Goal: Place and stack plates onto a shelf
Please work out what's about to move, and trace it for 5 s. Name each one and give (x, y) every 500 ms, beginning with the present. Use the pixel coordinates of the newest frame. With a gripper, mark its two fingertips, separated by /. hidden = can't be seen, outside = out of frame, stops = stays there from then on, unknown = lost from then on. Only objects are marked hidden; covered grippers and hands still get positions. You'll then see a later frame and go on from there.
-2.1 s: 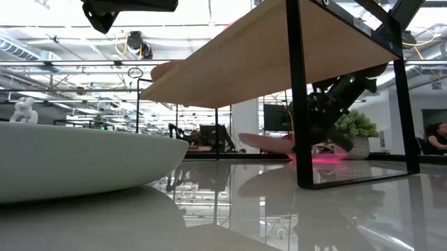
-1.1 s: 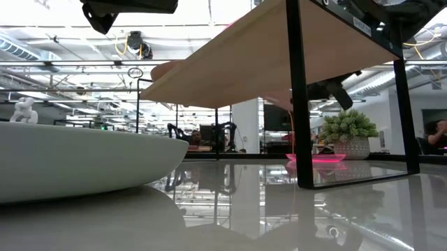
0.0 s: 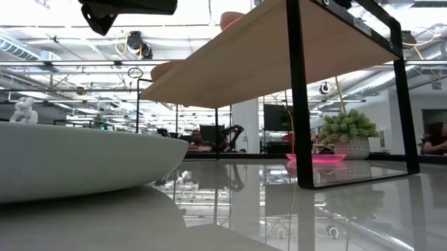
opaque pale pink plate: (251, 33) (224, 17) (204, 20) (201, 31) (200, 40) (198, 40) (192, 48) (183, 67) stops
robot's left gripper: (176, 8)/(176, 4) (176, 9)/(176, 5) (169, 3)/outside (169, 3)/outside (169, 3)/outside (169, 3)/outside (169, 3)/outside (169, 3)/outside (168, 6)/(167, 1) (165, 8)/(164, 3) (165, 8)/(164, 3)
robot's right gripper: (270, 47)/(270, 47) (245, 29)/(245, 29) (227, 36)/(226, 36) (224, 42)/(224, 41) (229, 55)/(229, 55) (226, 53)/(226, 53) (226, 60)/(226, 60) (227, 58)/(224, 56) (241, 24)/(238, 23) (290, 5)/(285, 6) (330, 6)/(324, 9)

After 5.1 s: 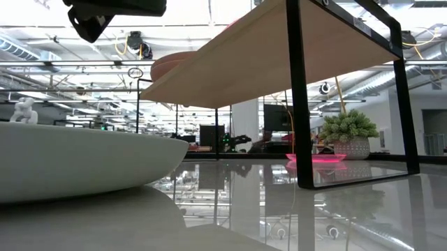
robot's left gripper: (164, 10)/(164, 5) (159, 24)/(159, 20) (163, 27)/(163, 23) (161, 45)/(161, 42) (142, 76)/(142, 74) (127, 82)/(128, 80) (136, 85)/(137, 84) (109, 118)/(110, 119) (84, 124)/(86, 126) (73, 136)/(76, 140) (82, 146)/(85, 148)
robot's right gripper: (336, 6)/(329, 8) (346, 30)/(342, 31) (339, 55)/(338, 55) (339, 80)/(338, 79) (336, 88)/(336, 86) (333, 102)/(334, 100) (327, 118)/(328, 116) stops

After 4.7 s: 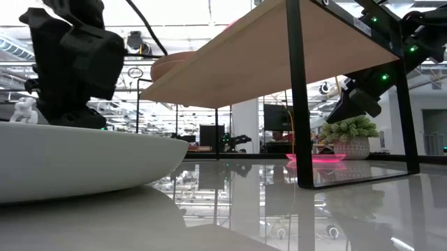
translucent orange plate: hidden hidden hidden hidden hidden hidden hidden (73, 131) (89, 112) (115, 79) (142, 46)
robot's left gripper: (69, 141)/(72, 145) (91, 147)/(95, 150) (87, 146)/(98, 155) (75, 152)/(86, 162) (77, 150)/(87, 161) (83, 158)/(87, 162) (87, 160)/(88, 160) (91, 143)/(91, 143) (93, 104)/(94, 104) (117, 45)/(117, 45) (132, 14)/(132, 14)

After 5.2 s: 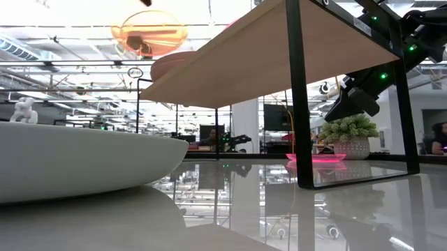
translucent orange plate: (152, 33) (196, 8) (229, 2) (248, 7) (258, 11) (255, 17) (252, 23) (255, 34) (256, 36) stops
robot's left gripper: (150, 4)/(150, 4) outside outside outside outside outside outside outside outside outside outside
robot's right gripper: (326, 119)/(326, 117) (326, 120)/(326, 117) (323, 112)/(323, 111) (322, 95)/(322, 95) (323, 94)/(322, 94) (323, 94)/(322, 94) (325, 96)/(324, 96) (326, 97)/(325, 97) (324, 110)/(323, 108) (320, 136)/(320, 135) (318, 146)/(318, 142)

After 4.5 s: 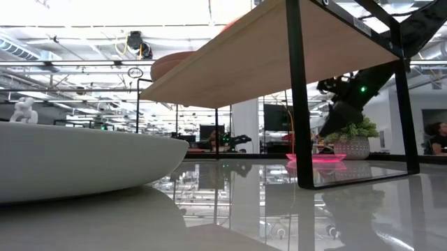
translucent hot pink plate: (316, 158) (316, 158) (316, 158) (316, 158) (318, 155) (319, 141) (313, 111) (308, 70) (283, 14) (277, 4) (264, 2)
robot's right gripper: (320, 135)/(320, 133) (320, 146)/(319, 142) (324, 158)/(324, 152) (324, 161)/(324, 157) (326, 159)/(326, 158) (319, 139)/(319, 139) (318, 111)/(318, 111) (306, 62)/(306, 62) outside outside outside

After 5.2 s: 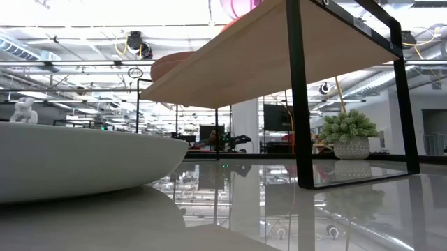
translucent hot pink plate: (257, 2) (249, 12) (249, 19) (250, 20) (251, 23) (253, 26) (255, 30) (256, 35) stops
robot's right gripper: outside (306, 2)/(306, 2) (303, 18)/(303, 18) (307, 18)/(304, 17) (309, 13)/(298, 13) (309, 8)/(292, 8) outside outside outside outside outside

